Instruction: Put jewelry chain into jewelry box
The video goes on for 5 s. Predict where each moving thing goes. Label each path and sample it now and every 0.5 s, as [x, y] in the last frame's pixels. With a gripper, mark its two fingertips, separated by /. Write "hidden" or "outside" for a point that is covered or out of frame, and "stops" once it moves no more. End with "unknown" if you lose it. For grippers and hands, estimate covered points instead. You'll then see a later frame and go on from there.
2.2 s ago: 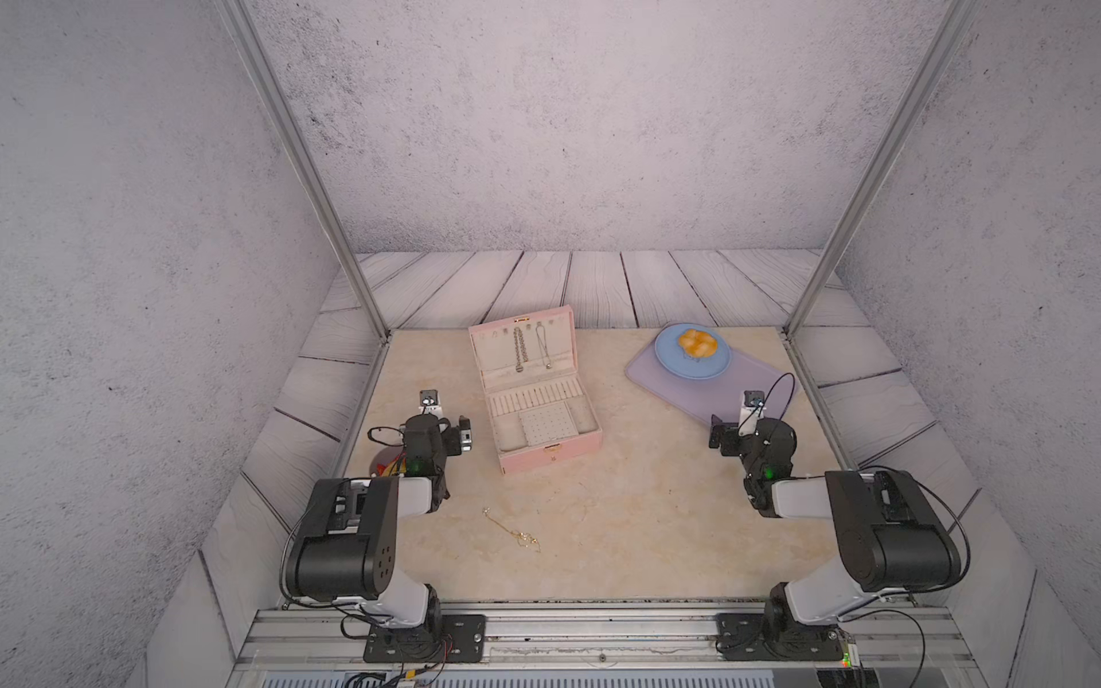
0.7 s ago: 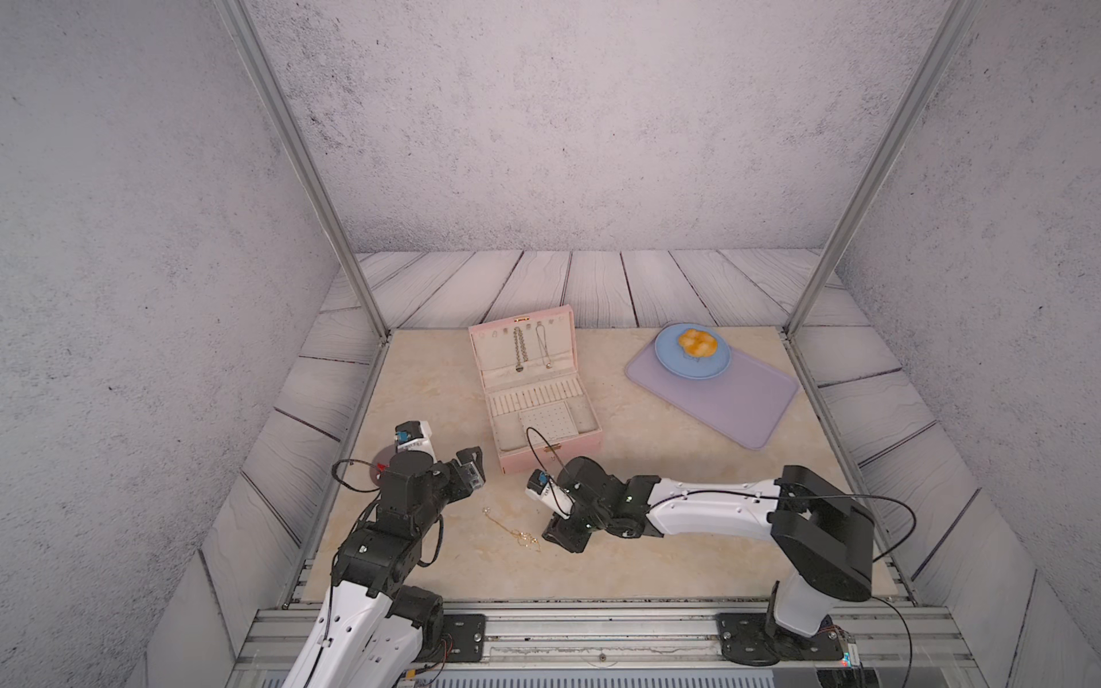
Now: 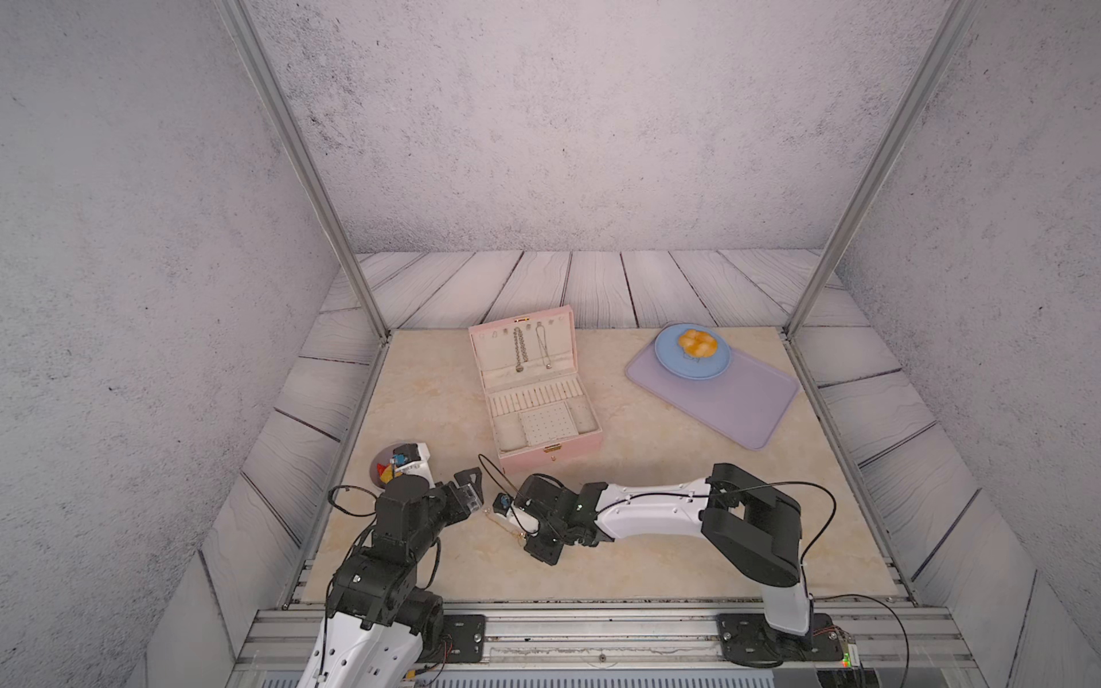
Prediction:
gold jewelry chain: [514, 531] [520, 533] [546, 525] [582, 523] [599, 520] [610, 517] stops
robot's left gripper: [443, 486]/[479, 472] [449, 486]/[484, 473] [502, 478]/[529, 481] [557, 501]/[573, 522] [587, 506]/[600, 531] [601, 517]/[609, 534] [606, 521]/[610, 530] stops
robot's right gripper: [529, 545]/[531, 541] [554, 539]/[554, 539] [580, 528]/[580, 528] [602, 512]/[602, 512] [608, 505]/[608, 505] [609, 500]/[609, 500] [613, 491]/[613, 491] [617, 486]/[617, 486] [620, 482]/[620, 482] [620, 479]/[620, 479] [649, 459]/[649, 459]

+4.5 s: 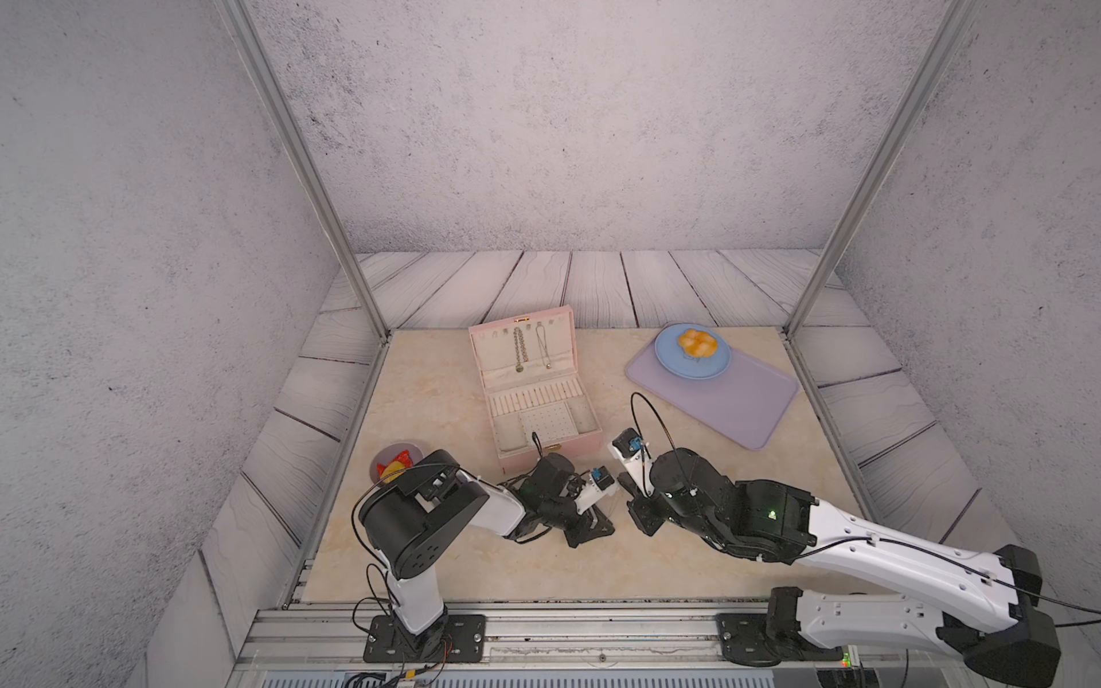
gold jewelry chain: [616, 518] [617, 516] [619, 515] [622, 511] [631, 504] [642, 502] [637, 506] [636, 499] [638, 494] [634, 496] [631, 500]
robot's left gripper: [611, 528]/[613, 532] [608, 526]/[610, 530] [620, 489]/[622, 493] [621, 487]/[624, 490] [634, 474]/[637, 477] [646, 475]/[648, 478] [648, 475]/[650, 479] [621, 483]/[624, 487] [617, 488]/[620, 491] [633, 474]/[635, 477] [648, 472]/[650, 476]
robot's right gripper: [620, 479]/[620, 479] [649, 459]/[649, 459] [645, 501]/[645, 501] [632, 503]/[647, 494] [633, 510]/[641, 494] [628, 505]/[634, 492] [630, 497]/[631, 496] [647, 478]/[647, 478] [647, 467]/[647, 467] [640, 472]/[640, 472] [628, 478]/[629, 477]

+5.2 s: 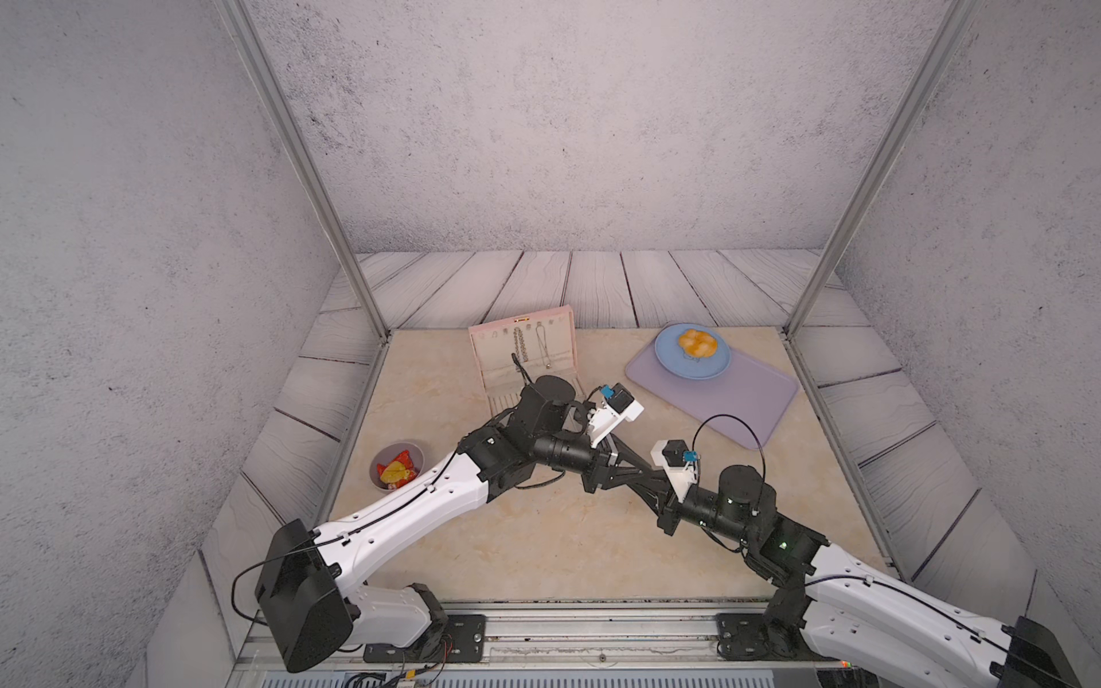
pink jewelry box: [535, 390] [535, 390] [535, 390] [535, 390] [535, 390] [535, 390] [535, 390] [542, 398] [552, 408] [561, 418] [597, 447]
robot's left gripper: [650, 471]/[652, 474] [651, 469]/[653, 472] [636, 466]/[639, 470] [608, 480]/[611, 482] [601, 476]/[613, 487] [565, 451]/[587, 464] [490, 436]/[526, 434] [479, 447]/[513, 440] [495, 443]/[508, 441] [519, 475]/[530, 476] [534, 484]/[557, 492]
robot's right gripper: [626, 480]/[628, 478] [626, 482]/[628, 479] [635, 477]/[635, 477] [641, 471]/[641, 471] [643, 470]/[643, 470] [655, 459]/[655, 459] [666, 458]/[666, 458] [661, 461]/[661, 461] [659, 461]/[659, 461] [662, 464]/[662, 464] [667, 470]/[667, 470]

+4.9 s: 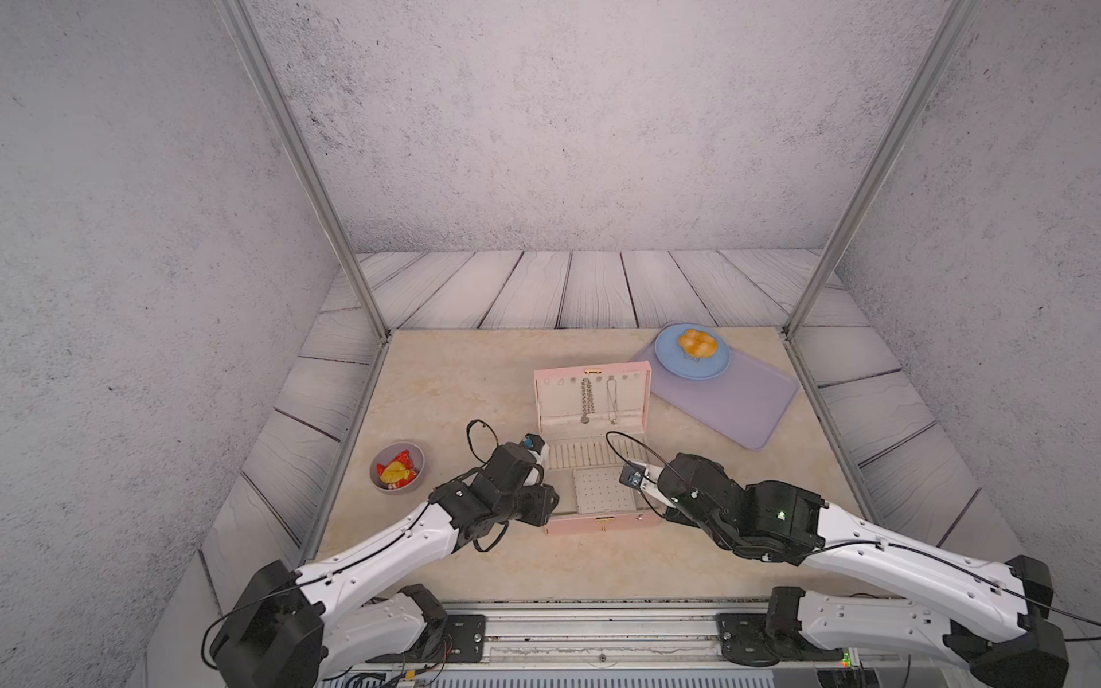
gold jewelry chain: [628, 506] [626, 507] [624, 499] [626, 499] [627, 499] [628, 499] [630, 499] [631, 499] [616, 487] [604, 478] [603, 475]
robot's left gripper: [539, 496]/[557, 500] [556, 429]/[575, 450] [565, 387]/[582, 408] [567, 378]/[584, 399] [569, 376]/[587, 396] [575, 381]/[586, 399] [575, 385]/[580, 399] [568, 405]/[572, 417] [551, 388]/[564, 404] [578, 439]/[595, 464] [588, 447]/[602, 471]
robot's right gripper: [668, 468]/[668, 468] [646, 479]/[646, 479] [636, 472]/[636, 472] [636, 470]/[636, 470] [636, 471]/[636, 471] [637, 471]/[637, 471] [637, 471]/[637, 471] [640, 472]/[640, 472] [634, 469]/[634, 469] [609, 448]/[609, 448] [604, 445]/[604, 445]

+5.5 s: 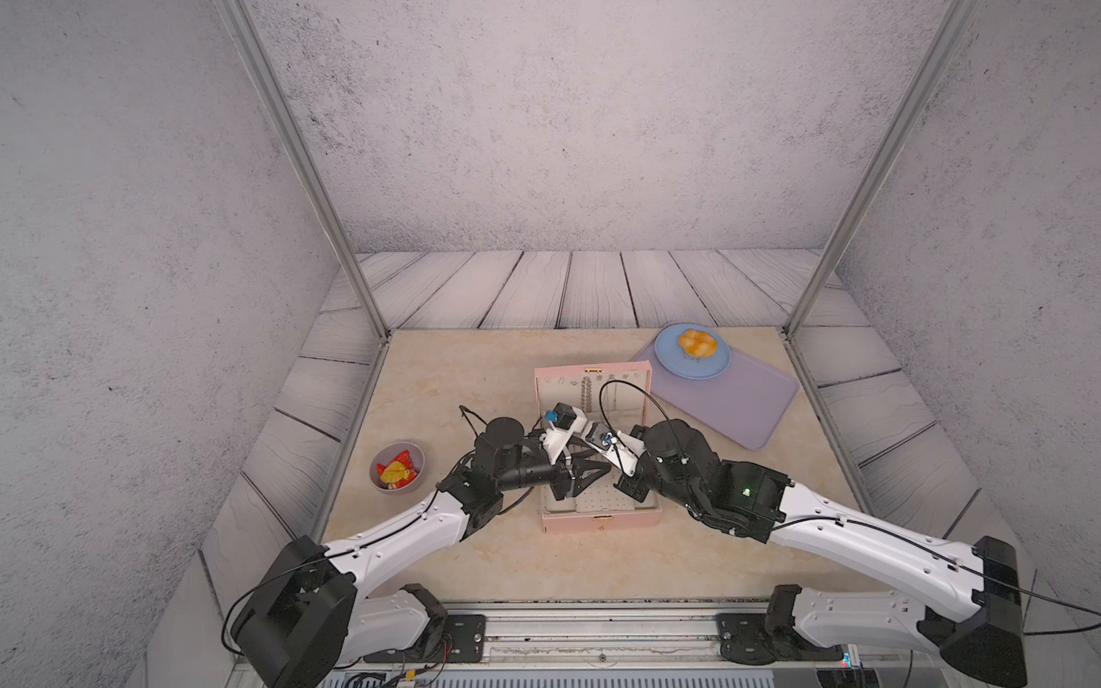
gold jewelry chain: [602, 473] [594, 468] [576, 449] [573, 428] [571, 408] [571, 401] stops
robot's left gripper: [599, 449]/[610, 467] [602, 449]/[603, 450] [573, 422]/[573, 423] [562, 393]/[563, 394] [561, 384]/[562, 384] [560, 382]/[561, 382] [562, 382]/[563, 382] [563, 382]/[563, 382] [563, 383]/[563, 383] [565, 399]/[566, 399] [563, 399]/[564, 399]
robot's right gripper: [603, 445]/[603, 445] [595, 442]/[595, 442] [586, 430]/[586, 430] [574, 403]/[574, 403] [575, 393]/[576, 392] [578, 386]/[579, 385] [577, 387]/[579, 386] [577, 389]/[581, 385] [580, 389]/[589, 382] [588, 395]/[608, 374] [583, 388]/[598, 354]

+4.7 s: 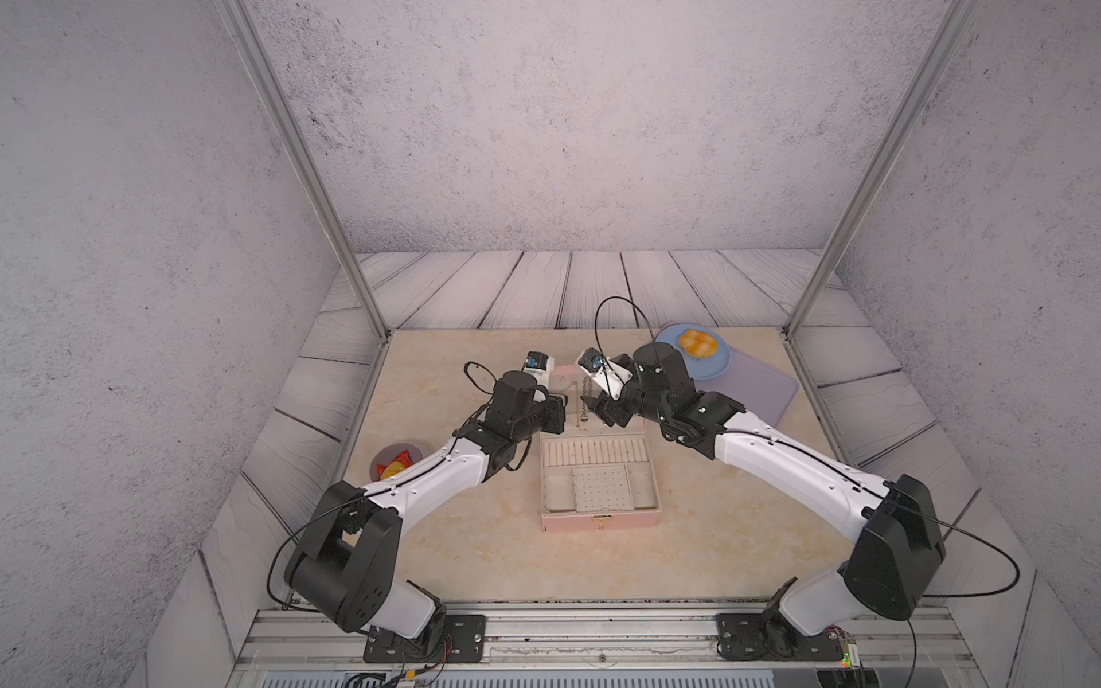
robot's left gripper: [565, 399]/[566, 399] [564, 399]/[565, 399] [565, 397]/[572, 398] [559, 390]/[570, 391] [529, 421]/[548, 423] [530, 447]/[549, 448] stops
robot's right gripper: [583, 397]/[602, 368] [583, 385]/[599, 351] [582, 384]/[598, 350] [581, 385]/[593, 347] [576, 393]/[580, 351] [574, 393]/[574, 361] [573, 380]/[573, 367] [574, 378]/[574, 368] [573, 381]/[573, 355] [578, 366]/[585, 328] [586, 381]/[606, 366]

